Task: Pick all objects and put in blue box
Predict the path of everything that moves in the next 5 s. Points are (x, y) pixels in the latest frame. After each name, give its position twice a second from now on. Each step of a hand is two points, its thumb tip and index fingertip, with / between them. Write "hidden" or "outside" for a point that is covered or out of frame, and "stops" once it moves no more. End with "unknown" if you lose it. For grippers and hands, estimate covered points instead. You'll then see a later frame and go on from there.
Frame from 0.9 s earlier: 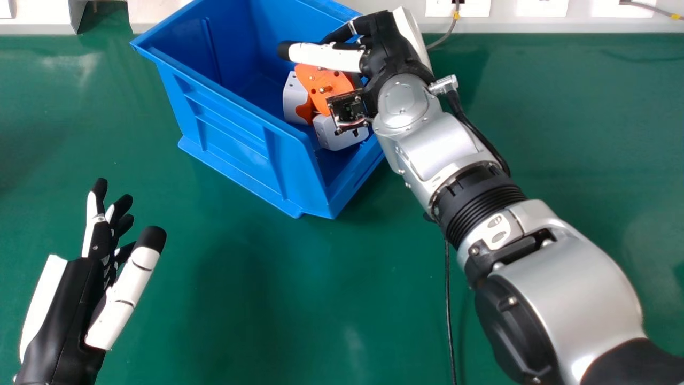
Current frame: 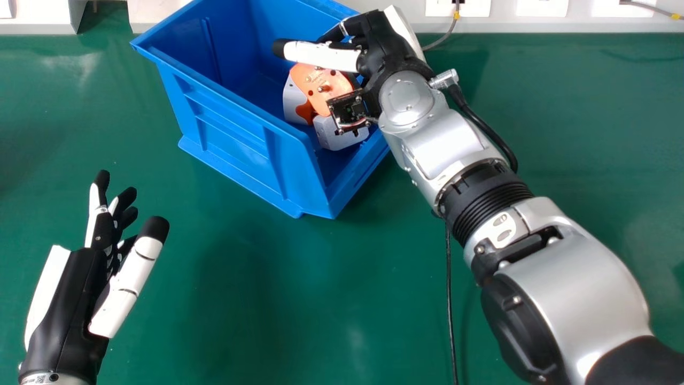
white and orange plug adapter: (324, 86) (322, 110) (320, 134) (317, 158) stops
left robot hand: (158, 222)/(104, 173) (163, 221)/(108, 172) (167, 220)/(112, 170) (172, 218)/(115, 169) (172, 215)/(118, 166) (173, 177)/(127, 138) (150, 166)/(113, 144) (145, 180)/(109, 157) (145, 191)/(110, 162) (145, 193)/(108, 161) (147, 194)/(106, 156)
right robot hand: (277, 47)/(314, 44) (295, 31)/(330, 29) (312, 16)/(346, 15) (330, 0)/(361, 0) (431, 47)/(460, 21) (513, 129)/(552, 102) (524, 154)/(564, 129) (532, 175)/(569, 151) (547, 185)/(581, 163) (548, 185)/(581, 163) (564, 182)/(595, 161)

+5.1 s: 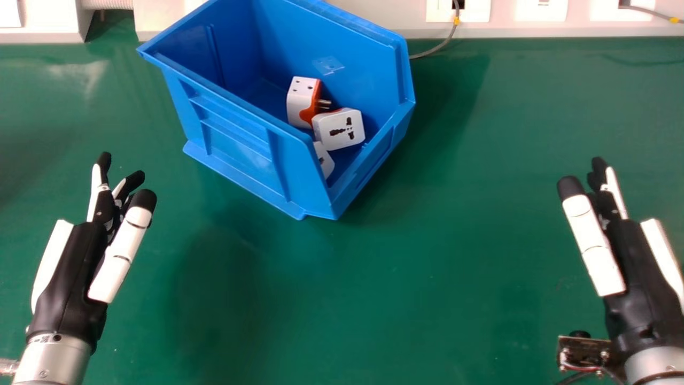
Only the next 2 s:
left robot hand: (147, 195)/(106, 155) (124, 202)/(80, 168) (135, 187)/(94, 153) (144, 190)/(99, 155) (147, 200)/(99, 164)
right robot hand: (568, 182)/(598, 160) (556, 166)/(584, 149) (551, 157)/(581, 140) (552, 157)/(581, 139) (556, 163)/(582, 144)

